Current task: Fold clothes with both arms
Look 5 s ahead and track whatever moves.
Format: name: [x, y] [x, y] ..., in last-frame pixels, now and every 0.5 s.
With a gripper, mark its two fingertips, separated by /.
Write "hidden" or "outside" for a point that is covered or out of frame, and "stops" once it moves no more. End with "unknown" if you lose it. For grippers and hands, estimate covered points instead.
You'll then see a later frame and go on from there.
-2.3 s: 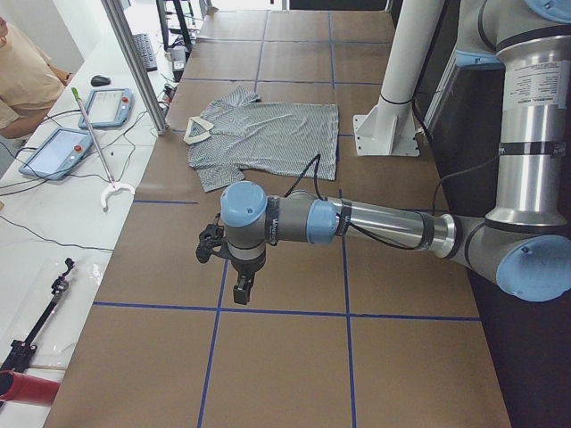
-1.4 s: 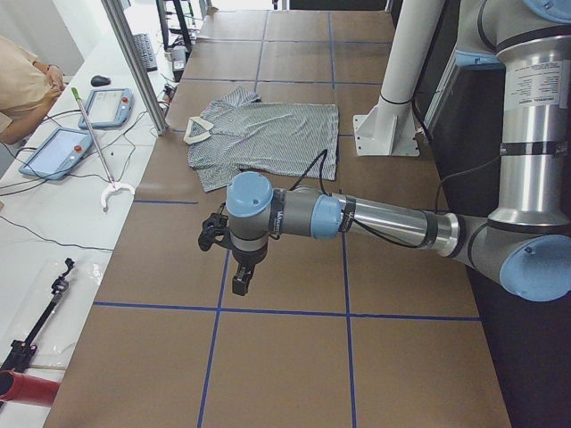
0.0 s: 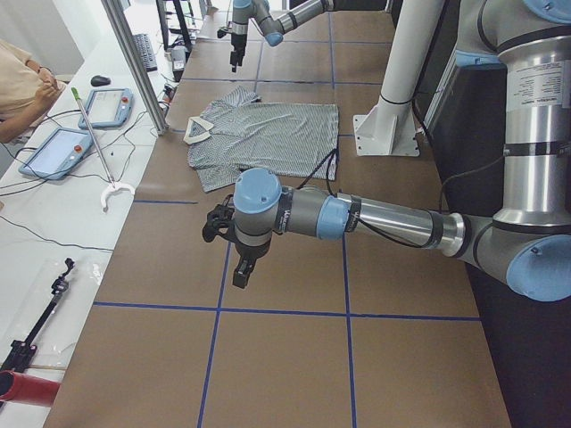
robot's left gripper: [243, 283]/[257, 253] [244, 283]/[257, 254] [243, 283]/[257, 253] [243, 282]/[257, 253] [243, 282]/[257, 252] [243, 280]/[257, 251] [242, 280]/[256, 250] [242, 278]/[256, 249] [245, 265]/[259, 236] [247, 223]/[258, 196] [235, 182]/[240, 160]
robot's right gripper: [235, 81]/[241, 75] [234, 91]/[240, 85] [236, 92]/[240, 88] [238, 91]/[239, 90] [236, 93]/[236, 93] [235, 106]/[235, 106] [227, 114]/[227, 114] [223, 116]/[223, 116] [219, 118]/[226, 113] [219, 106]/[229, 100] [223, 82]/[233, 78]

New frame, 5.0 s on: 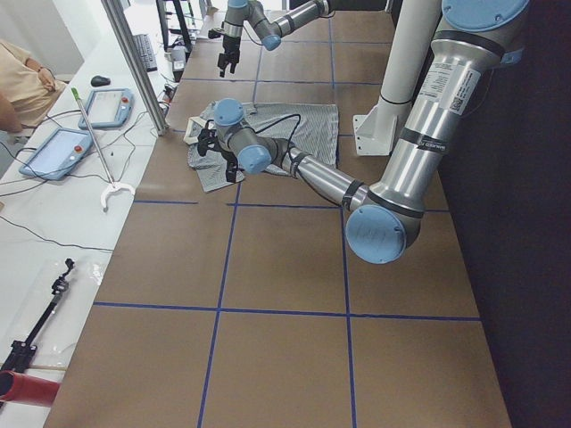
robot's left gripper: [235, 182]/[239, 160] [212, 187]/[216, 169] [204, 190]/[207, 177] [205, 193]/[208, 183] [206, 192]/[207, 187] [206, 181]/[206, 180] [216, 165]/[216, 165] [222, 167]/[222, 166] [222, 163]/[222, 163] [230, 147]/[230, 146] [228, 147]/[228, 146]
robot's right gripper: [223, 81]/[233, 78] [226, 74]/[235, 71] [230, 72]/[238, 69] stops

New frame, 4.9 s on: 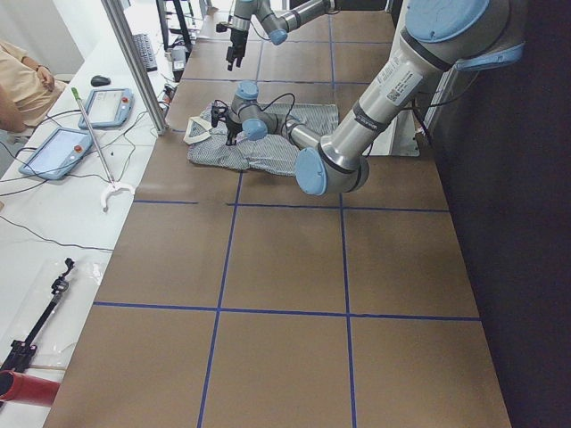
robot's left gripper: [229, 145]/[229, 145] [221, 149]/[221, 149] [217, 147]/[217, 147] [218, 146]/[218, 139] [239, 140]/[241, 126] [255, 149]/[257, 133] [255, 156]/[257, 139] [255, 157]/[256, 139] [255, 157]/[256, 140] [257, 157]/[257, 138] [295, 153]/[292, 135]
robot's right gripper: [231, 74]/[238, 70] [231, 74]/[239, 71] [231, 74]/[239, 71] [232, 75]/[240, 72] [245, 90]/[255, 87] [298, 102]/[307, 98] [327, 107]/[335, 102] [333, 110]/[341, 105] [336, 109]/[338, 108] [337, 107]/[337, 107] [337, 102]/[337, 101]

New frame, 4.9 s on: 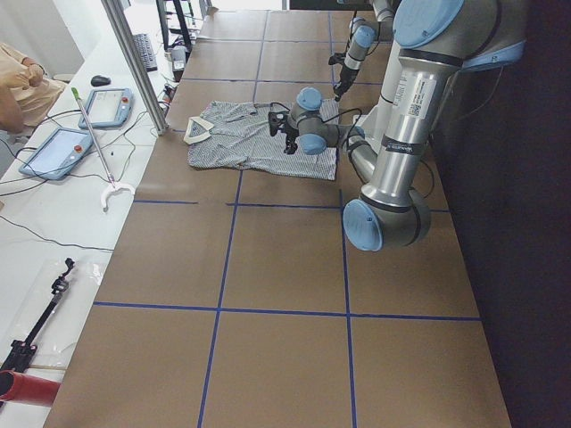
robot's left gripper: [283, 152]/[281, 134] [319, 164]/[315, 148] [332, 176]/[327, 161] [334, 178]/[330, 167] [336, 179]/[332, 169] [336, 179]/[334, 172] [336, 172]/[336, 172] [359, 157]/[359, 157] [357, 148]/[357, 148] [311, 142]/[311, 142] [262, 152]/[262, 152]
robot's right gripper: [337, 103]/[337, 103] [338, 100]/[338, 100] [338, 99]/[339, 99] [338, 99]/[339, 99] [339, 99]/[339, 99] [339, 99]/[339, 99] [339, 98]/[339, 98] [347, 89]/[347, 89] [340, 81]/[340, 81] [307, 84]/[307, 84] [265, 86]/[265, 86]

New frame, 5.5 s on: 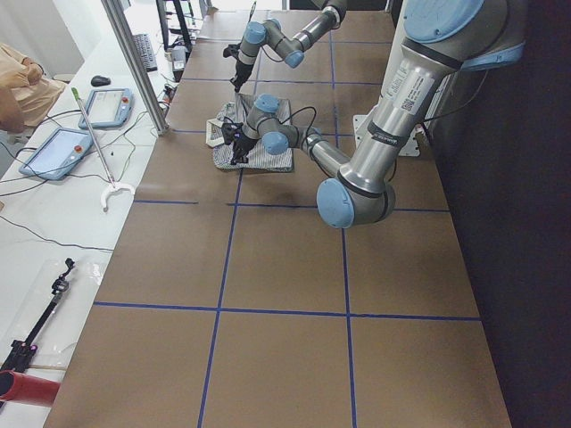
robot's left gripper: [235, 164]/[235, 164] [224, 166]/[224, 166] [223, 165]/[223, 165] [223, 160]/[223, 160] [228, 148]/[228, 148] [230, 152]/[230, 152] [228, 160]/[227, 160] [224, 169]/[224, 168] [224, 169]/[224, 168] [223, 167]/[223, 164] [223, 164]/[223, 159]
robot's right gripper: [239, 93]/[239, 93] [230, 95]/[231, 95] [230, 96]/[230, 96] [232, 97]/[232, 96] [245, 89]/[245, 89] [247, 87]/[247, 87] [237, 94]/[237, 94] [233, 98]/[233, 98] [231, 100]/[232, 99] [228, 101]/[233, 98] [252, 101]/[258, 98]

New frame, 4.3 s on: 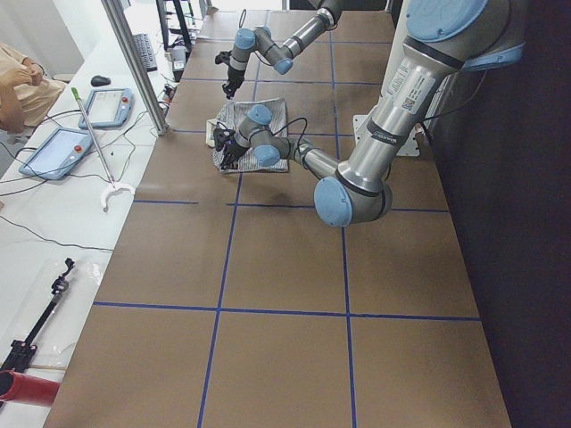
striped polo shirt: [251, 136] [251, 136] [251, 136] [251, 136] [251, 136] [251, 136] [270, 126] [289, 117] [298, 116] [306, 116] [308, 116]
robot's left gripper: [223, 169]/[223, 167] [223, 164]/[222, 159] [225, 166]/[224, 160] [225, 164]/[224, 158] [225, 163]/[224, 157] [225, 163]/[224, 157] [225, 163]/[224, 157] [227, 152]/[226, 146] [247, 132]/[245, 123] [291, 143]/[287, 132] [310, 154]/[304, 140]
robot's right gripper: [229, 101]/[233, 99] [237, 101]/[243, 97] [269, 100]/[275, 96] [275, 103]/[281, 99] [276, 105]/[282, 101] [278, 104]/[280, 102] [292, 97]/[293, 97] [339, 87]/[339, 86] [357, 87]/[361, 83] [318, 76]/[327, 72] [293, 75]/[303, 73]

